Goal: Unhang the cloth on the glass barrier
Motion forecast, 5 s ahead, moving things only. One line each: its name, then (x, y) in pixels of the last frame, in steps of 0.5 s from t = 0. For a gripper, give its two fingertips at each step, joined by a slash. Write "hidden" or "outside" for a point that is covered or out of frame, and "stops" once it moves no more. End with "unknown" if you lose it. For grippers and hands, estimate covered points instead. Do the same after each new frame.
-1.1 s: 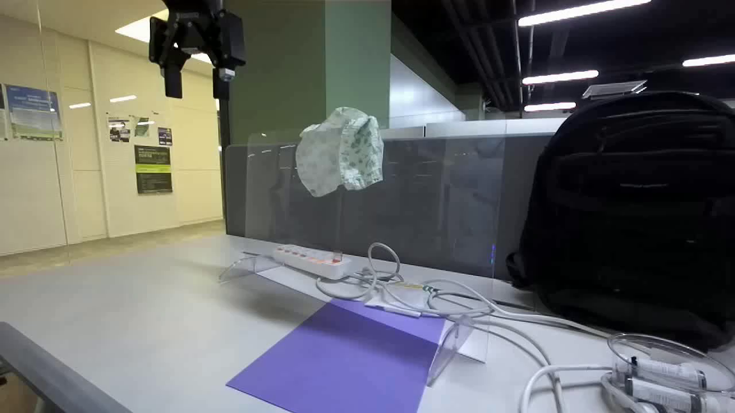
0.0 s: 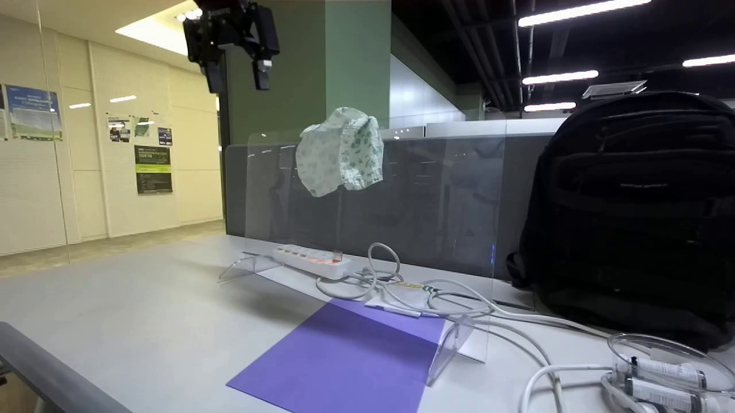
white cloth with green pattern: (340, 151) (340, 151) (340, 151) (340, 151) (340, 151) (340, 151) (323, 173) (306, 196) (235, 266) (234, 317) (234, 318)
black two-finger robot gripper: (216, 92)/(262, 89) (281, 83)/(324, 75) (308, 83)/(348, 77) (326, 96)/(362, 91) (329, 113)/(357, 111) (337, 116)/(345, 117) (290, 133)/(295, 134) (239, 151)/(242, 151) (227, 169)/(232, 169) (239, 175)/(257, 176) (234, 171)/(269, 173)

